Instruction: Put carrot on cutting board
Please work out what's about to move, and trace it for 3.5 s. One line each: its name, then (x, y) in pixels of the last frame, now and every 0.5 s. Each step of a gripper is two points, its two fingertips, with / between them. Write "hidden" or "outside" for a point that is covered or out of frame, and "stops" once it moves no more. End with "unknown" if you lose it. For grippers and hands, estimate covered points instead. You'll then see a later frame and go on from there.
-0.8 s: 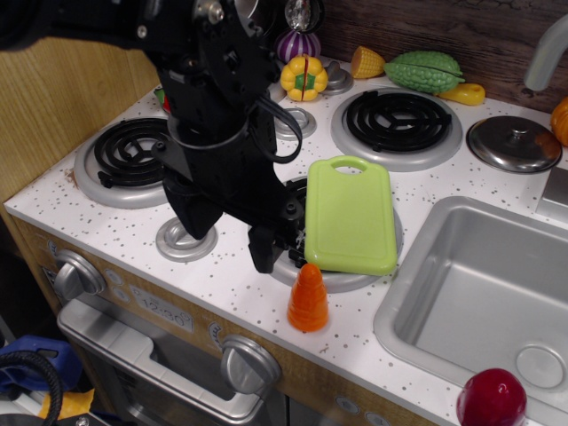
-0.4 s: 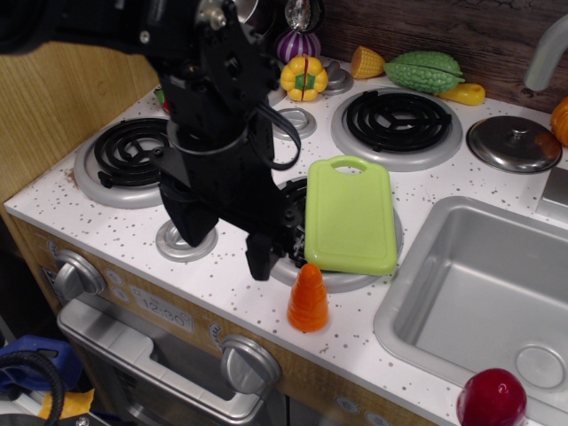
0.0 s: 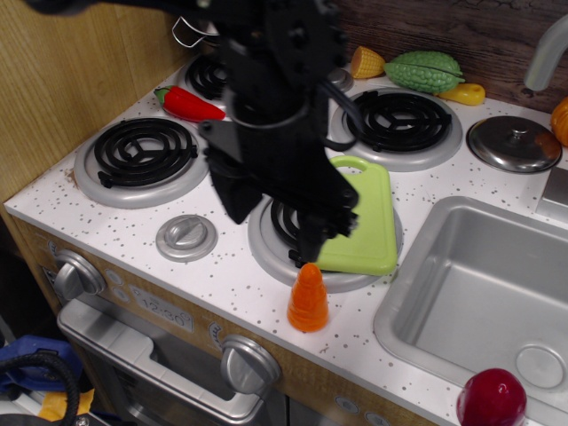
orange toy carrot: (308, 301) (308, 301) (308, 301) (308, 301) (321, 268) (338, 226) (346, 210) (351, 203)
black robot gripper: (239, 222)/(307, 262) (253, 242)/(317, 279) (268, 262)/(326, 297) (282, 283)/(335, 314) (300, 255)/(349, 282) (319, 215)/(363, 237) (331, 198)/(369, 221) (339, 190)/(373, 215)

